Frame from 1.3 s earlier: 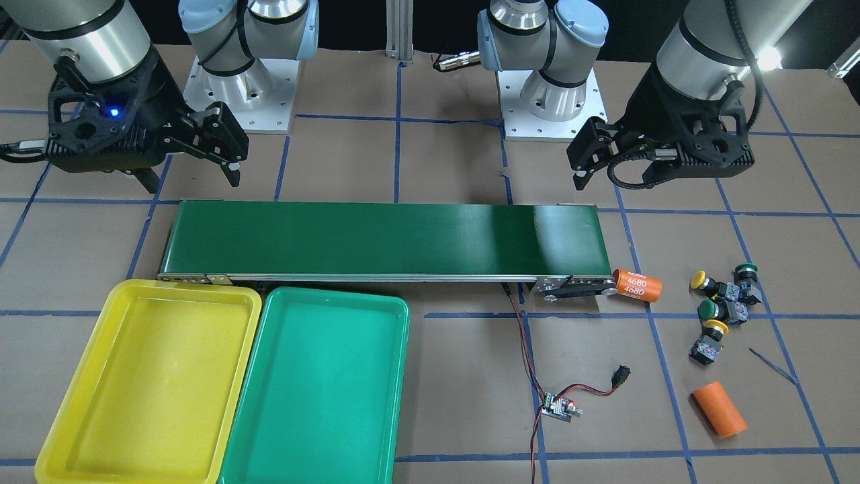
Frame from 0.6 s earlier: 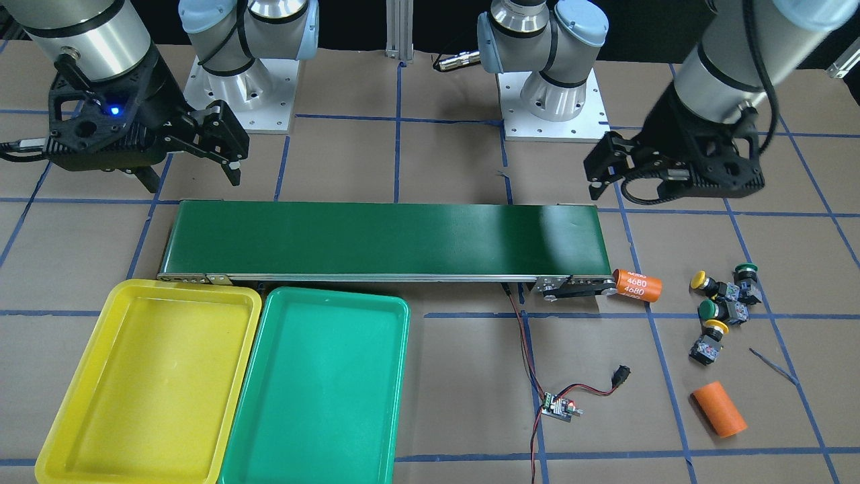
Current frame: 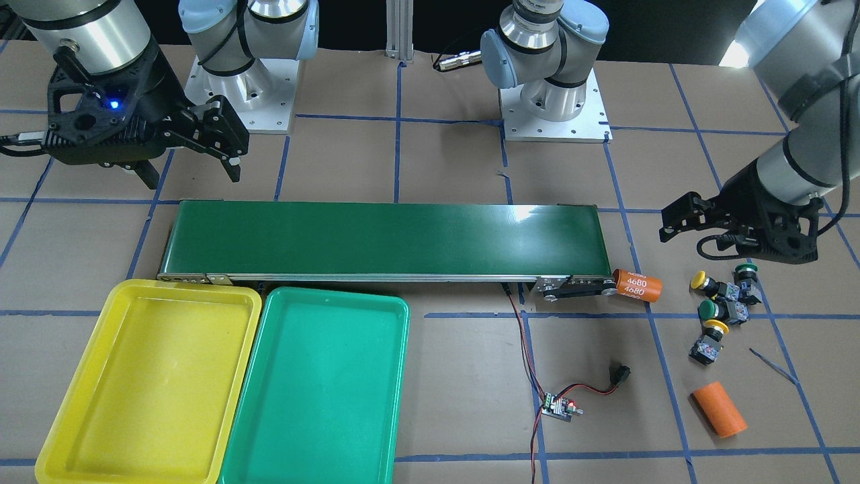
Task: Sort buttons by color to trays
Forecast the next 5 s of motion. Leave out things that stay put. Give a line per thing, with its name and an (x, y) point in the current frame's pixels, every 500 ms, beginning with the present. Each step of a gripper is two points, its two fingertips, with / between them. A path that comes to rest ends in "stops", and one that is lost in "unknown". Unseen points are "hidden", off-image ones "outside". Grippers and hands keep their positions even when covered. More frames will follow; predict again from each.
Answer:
orange cylinder marked 4680: (637, 285) (637, 285) (637, 285) (637, 285) (637, 285) (637, 285) (639, 286) (644, 287) (652, 287) (656, 282) (659, 277)
robot's left gripper: (714, 245)/(661, 238) (700, 268)/(655, 258) (677, 284)/(636, 271) (661, 287)/(623, 274) (655, 288)/(618, 276) (654, 288)/(617, 276) (654, 289)/(616, 277) (658, 292)/(620, 280) (674, 292)/(633, 282) (672, 291)/(631, 280) (677, 286)/(638, 278)

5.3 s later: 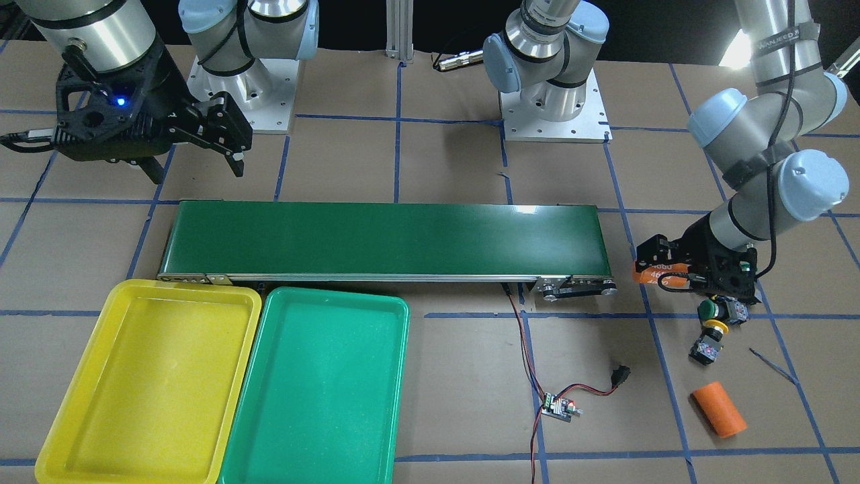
orange cylinder marked 4680: (661, 274) (625, 263) (588, 251) (557, 242) (549, 242) (541, 240) (532, 238) (524, 237) (516, 237) (508, 238) (501, 238)
plain orange cylinder: (719, 409) (719, 409) (719, 409) (719, 409) (719, 409) (719, 409) (719, 409) (719, 409) (726, 405) (717, 382) (679, 327)
robot's left gripper: (676, 269)/(634, 261) (631, 240)/(587, 234) (588, 236)/(546, 231) (616, 242)/(570, 239) (713, 298)/(663, 296) (771, 378)/(718, 371) (783, 412)/(730, 404) (756, 409)/(711, 413) (742, 404)/(702, 410) (733, 388)/(710, 393) (691, 318)/(670, 329)
robot's right gripper: (239, 173)/(166, 179) (239, 173)/(166, 179) (238, 173)/(165, 179) (239, 173)/(166, 179) (238, 173)/(165, 179) (238, 173)/(165, 180) (247, 179)/(179, 186) (260, 159)/(198, 164) (275, 143)/(222, 159) (271, 155)/(230, 188) (261, 161)/(235, 200)

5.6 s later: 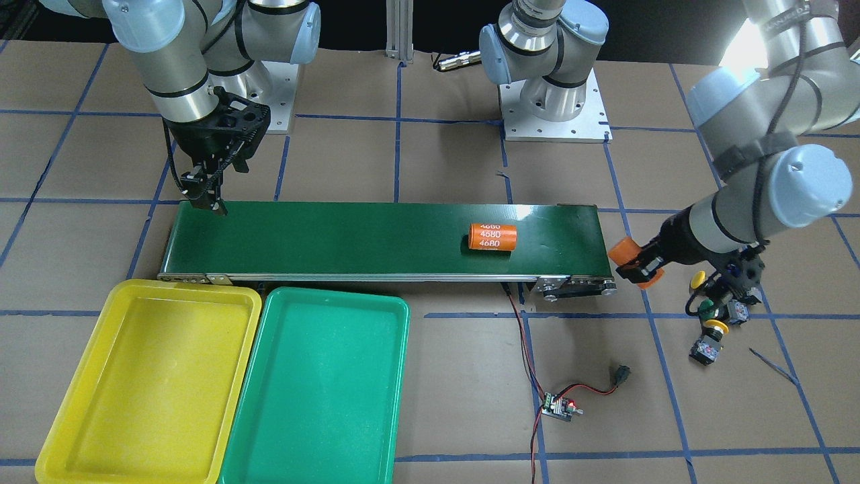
orange cylinder marked 4680: (492, 238) (481, 238) (470, 238) (462, 238) (453, 238) (443, 237) (433, 237) (423, 237) (413, 237) (403, 237) (393, 237)
plain orange cylinder: (634, 262) (593, 249) (553, 237) (543, 239) (533, 240) (524, 240) (515, 239) (505, 239) (495, 238) (486, 238) (476, 238)
yellow-capped push button: (708, 342) (708, 342) (708, 342) (708, 342) (708, 342) (708, 342) (708, 342) (708, 342) (705, 339) (690, 328) (674, 317)
robot's left gripper: (598, 233)/(583, 251) (556, 225)/(543, 243) (596, 222)/(573, 258) (672, 244)/(640, 276) (734, 289)/(690, 309) (750, 314)/(700, 310) (744, 332)/(695, 315) (743, 347)/(695, 326) (725, 354)/(683, 334) (713, 351)/(691, 341) (687, 331)/(665, 327)
robot's right gripper: (236, 176)/(217, 215) (234, 178)/(212, 217) (237, 180)/(216, 220) (238, 192)/(217, 232) (236, 197)/(225, 238) (231, 195)/(221, 236) (229, 189)/(219, 229) (242, 190)/(234, 230) (244, 195)/(236, 236) stops

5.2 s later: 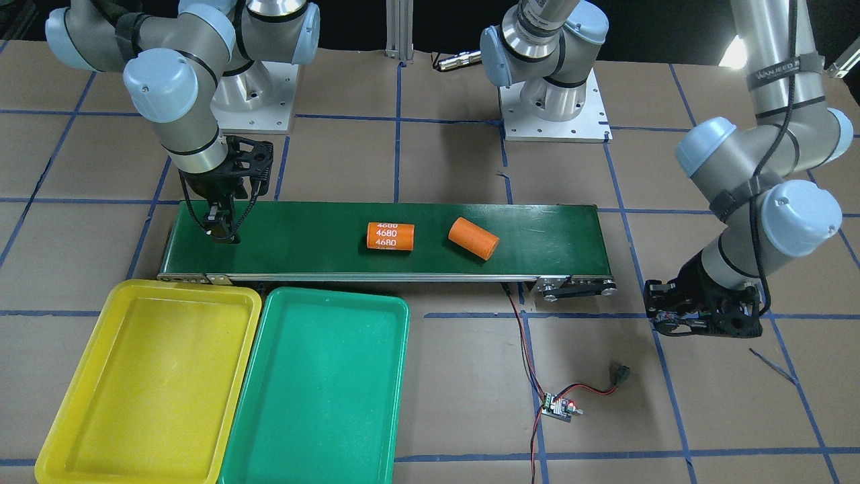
orange cylinder marked 4680: (390, 237) (380, 237) (370, 237) (361, 237) (351, 237) (342, 237) (334, 236) (326, 236) (318, 235) (307, 235) (297, 235)
plain orange cylinder: (473, 238) (462, 238) (453, 237) (445, 237) (436, 236) (428, 235) (420, 235) (412, 235) (404, 235) (394, 235) (384, 235)
yellow-capped push button: (669, 313) (603, 265) (573, 251) (548, 241) (533, 238) (524, 238) (517, 238) (509, 238) (502, 238) (492, 238) (482, 238)
robot's left gripper: (669, 314)/(647, 312) (609, 268)/(587, 269) (571, 241)/(549, 242) (598, 248)/(553, 249) (708, 283)/(660, 285) (754, 300)/(710, 299) (752, 305)/(709, 302) (743, 308)/(702, 304) stops

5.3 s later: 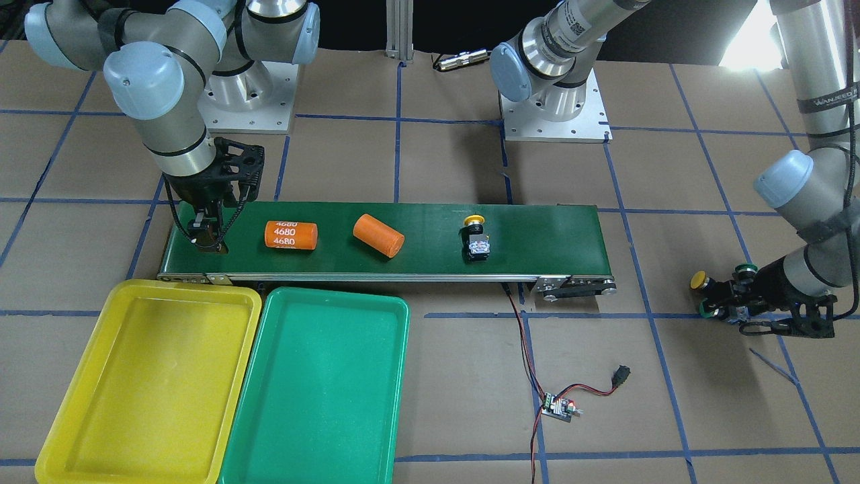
orange cylinder marked 4680: (290, 235) (281, 235) (272, 235) (263, 235) (255, 235) (247, 235) (240, 235) (229, 235) (219, 235) (206, 235) (193, 234)
plain orange cylinder: (378, 235) (369, 235) (360, 235) (351, 235) (342, 235) (333, 235) (326, 235) (315, 234) (307, 234) (296, 234) (286, 234)
yellow-capped push button: (476, 238) (467, 238) (459, 238) (450, 238) (441, 238) (432, 238) (424, 238) (413, 238) (405, 238) (396, 237) (386, 237)
green-capped push button: (723, 312) (719, 310) (715, 309) (678, 293) (604, 264) (548, 244) (543, 249) (532, 251) (525, 251) (515, 251) (506, 251)
robot's left gripper: (746, 312)/(704, 308) (742, 314)/(701, 308) (738, 314)/(703, 308) (688, 300)/(650, 298) (602, 256)/(563, 256) (564, 243)/(525, 243) (630, 247)/(583, 252) (753, 256)/(706, 255) (792, 277)/(749, 264) (776, 289)/(735, 271) (766, 293)/(729, 276)

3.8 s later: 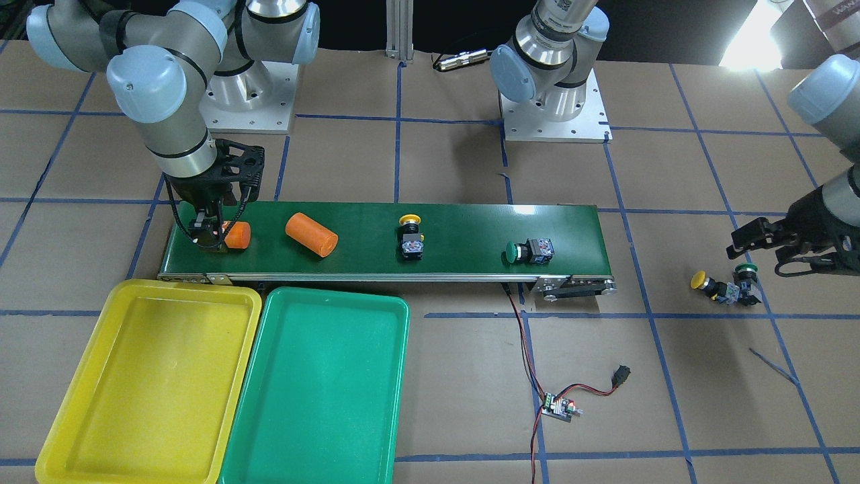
orange cylinder marked 4680: (226, 235) (212, 235) (199, 234) (186, 234) (175, 234) (150, 236) (126, 238) (120, 236) stops
plain orange cylinder: (312, 234) (301, 234) (291, 234) (280, 234) (272, 234) (262, 234) (253, 234) (247, 232) (241, 229) (233, 229) (222, 229)
yellow-capped push button: (410, 238) (400, 237) (391, 237) (381, 237) (371, 237) (362, 237) (353, 237) (344, 237) (335, 237) (325, 237) (314, 237)
green-capped push button: (529, 251) (520, 251) (510, 251) (501, 251) (492, 251) (483, 251) (473, 251) (464, 251) (456, 251) (446, 251) (435, 251)
green-capped push button: (747, 284) (747, 284) (747, 284) (748, 283) (749, 281) (711, 266) (673, 252) (622, 244) (569, 238) (537, 238) (518, 242)
robot's left gripper: (787, 263)/(742, 257) (783, 287)/(742, 270) (770, 291)/(731, 273) (760, 295)/(727, 280) (758, 292)/(740, 284) (748, 278)/(729, 272) (684, 258)/(663, 253) (610, 246)/(589, 246) (560, 236)/(539, 238) (562, 239)/(527, 243) (620, 251)/(572, 255)

